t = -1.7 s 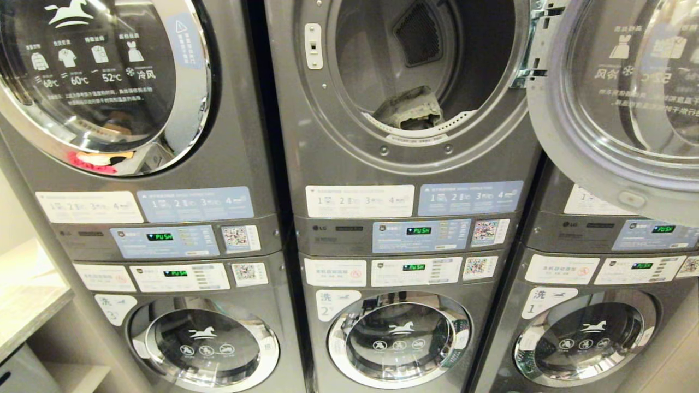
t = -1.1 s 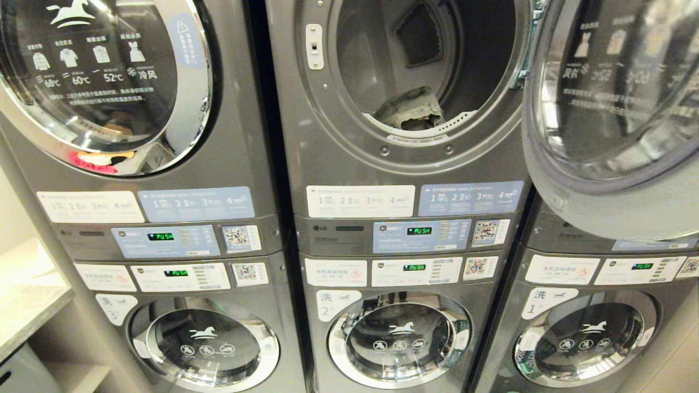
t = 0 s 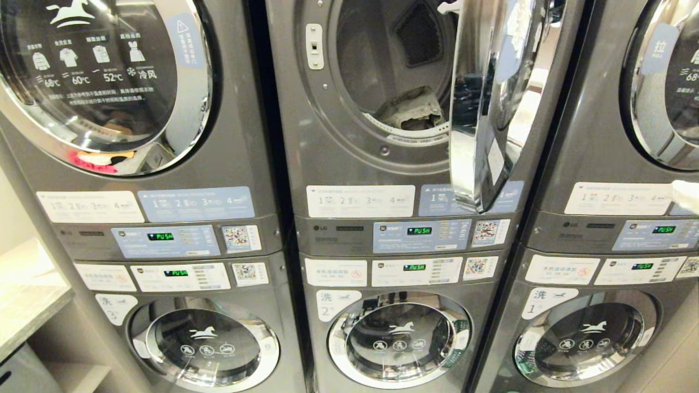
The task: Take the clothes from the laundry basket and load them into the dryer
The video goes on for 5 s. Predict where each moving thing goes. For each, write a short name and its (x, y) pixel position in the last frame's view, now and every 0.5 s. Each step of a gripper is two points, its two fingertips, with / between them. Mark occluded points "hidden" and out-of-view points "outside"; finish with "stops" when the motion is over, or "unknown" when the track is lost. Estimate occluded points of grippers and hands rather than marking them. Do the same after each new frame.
round glass dryer door: (501, 55) (499, 53) (496, 52) (489, 51) (467, 48) (445, 45) (429, 42) stops
right gripper: (672, 191)/(673, 182) outside outside outside outside outside (562, 110)/(568, 98) (557, 62)/(563, 50) (571, 181)/(625, 142) outside outside

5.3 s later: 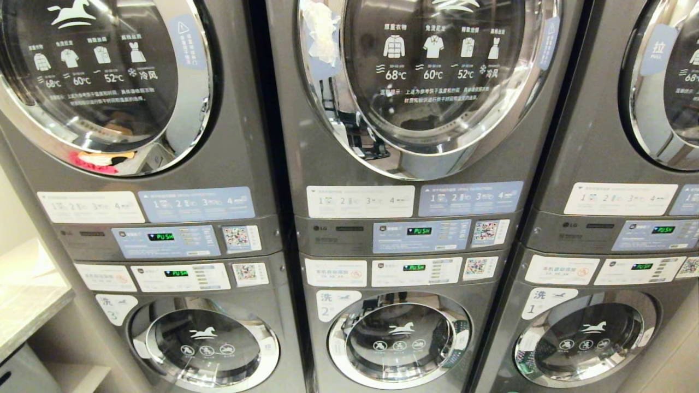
round glass dryer door: (431, 42) (431, 43) (431, 44) (432, 44) (446, 35) (463, 27) stops

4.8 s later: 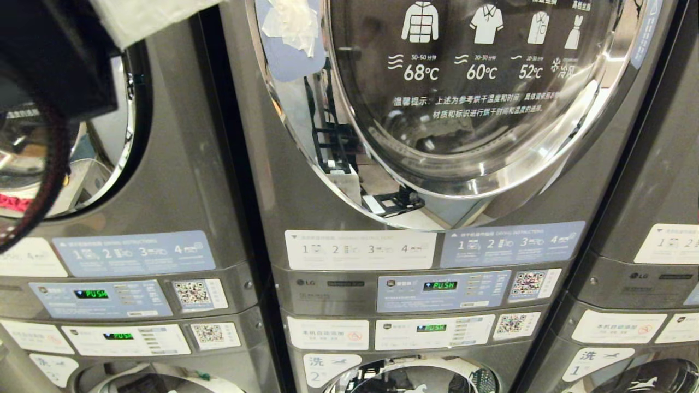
left gripper: (224, 0)/(213, 0) (265, 0)/(254, 0) (284, 2)/(275, 0) (292, 6)/(283, 0) (305, 7)/(297, 1) (305, 7)/(297, 1) (306, 7)/(299, 1) (308, 9)/(300, 3) (309, 12)/(301, 5) (309, 16)/(301, 8) (308, 21)/(301, 13)

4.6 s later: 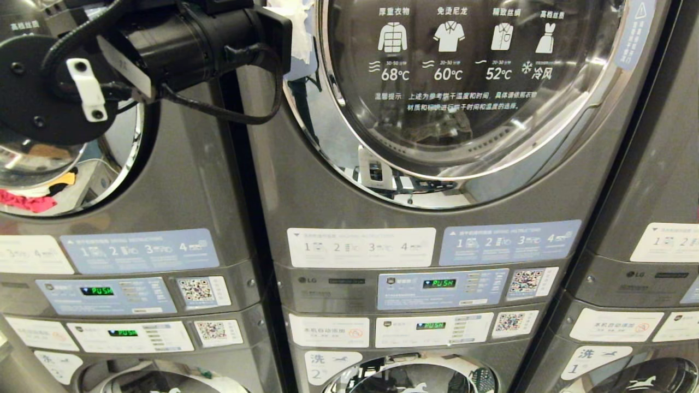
left gripper: (309, 16)/(301, 9) (308, 22)/(301, 15) (307, 28)/(300, 21) (279, 22)/(272, 14) (178, 5)/(166, 3) (132, 227)/(125, 223) outside outside outside outside outside

